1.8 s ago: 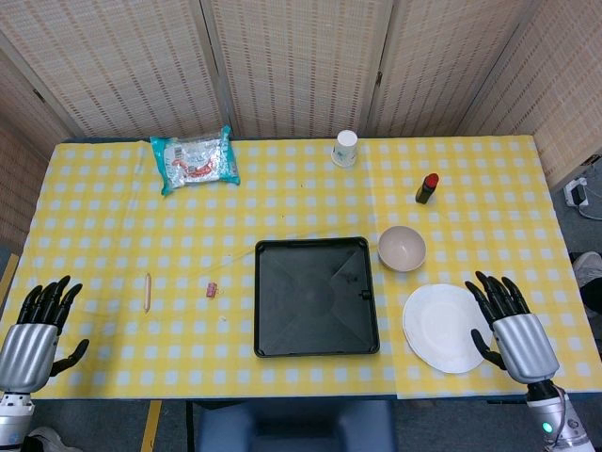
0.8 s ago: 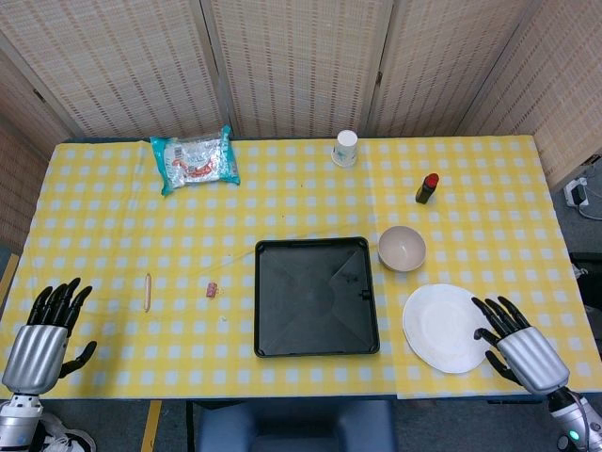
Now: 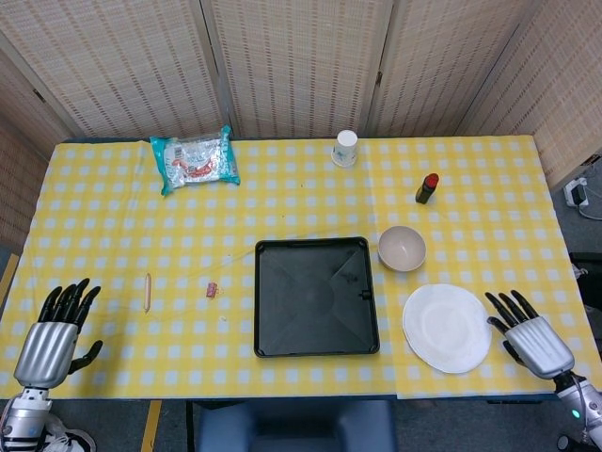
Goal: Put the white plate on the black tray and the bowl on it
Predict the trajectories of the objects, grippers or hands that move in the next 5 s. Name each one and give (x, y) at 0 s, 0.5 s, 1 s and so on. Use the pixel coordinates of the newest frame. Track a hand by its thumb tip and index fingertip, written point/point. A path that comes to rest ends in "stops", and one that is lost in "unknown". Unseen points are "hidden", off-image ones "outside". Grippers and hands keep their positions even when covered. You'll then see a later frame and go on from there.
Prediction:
white plate: (447, 328) (447, 328) (447, 328) (444, 327) (442, 320) (439, 313) (433, 307) (401, 298) (339, 299) (316, 294) (317, 296)
left robot hand: (102, 342)/(100, 287) (103, 342)/(103, 287) (103, 342)/(104, 287) (102, 341)/(101, 287) (100, 341)/(98, 286) (99, 341)/(97, 286) (100, 340)/(98, 285) (97, 338)/(94, 284) (92, 337)/(88, 282) stops
right robot hand: (504, 342)/(488, 321) (499, 341)/(477, 315) (491, 339)/(469, 312) (482, 339)/(465, 317) (476, 336)/(465, 322) (470, 332)/(462, 321) (466, 323)/(460, 313) (442, 313)/(435, 303) (378, 308)/(367, 295) (352, 300)/(339, 288) (356, 305)/(332, 275)

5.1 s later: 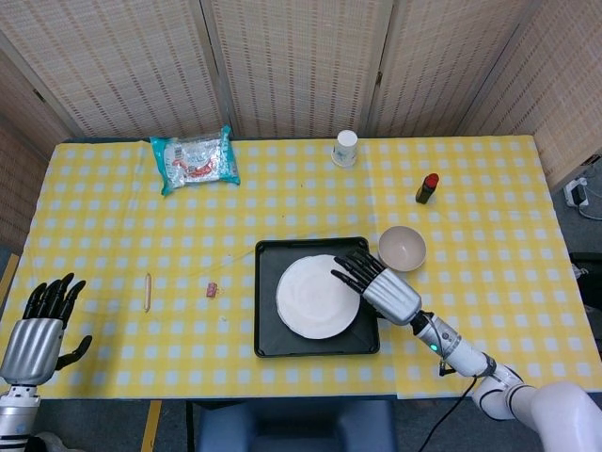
beige bowl: (402, 249) (402, 249) (402, 249) (402, 249) (398, 250) (381, 257) (352, 272) (333, 286) (327, 290) stops
right robot hand: (358, 307)/(331, 272) (382, 302)/(351, 266) (427, 268)/(413, 246) (422, 275)/(412, 256) (405, 275)/(399, 259) (393, 282)/(387, 265) (369, 296)/(361, 279) (347, 311)/(339, 293) (341, 314)/(331, 296) (343, 312)/(324, 284) (346, 312)/(318, 274)

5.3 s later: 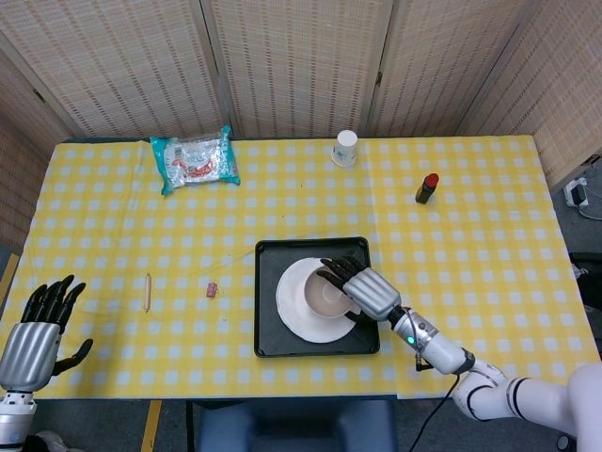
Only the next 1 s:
right robot hand: (346, 314)/(316, 272) (340, 312)/(312, 274) (356, 308)/(333, 267)

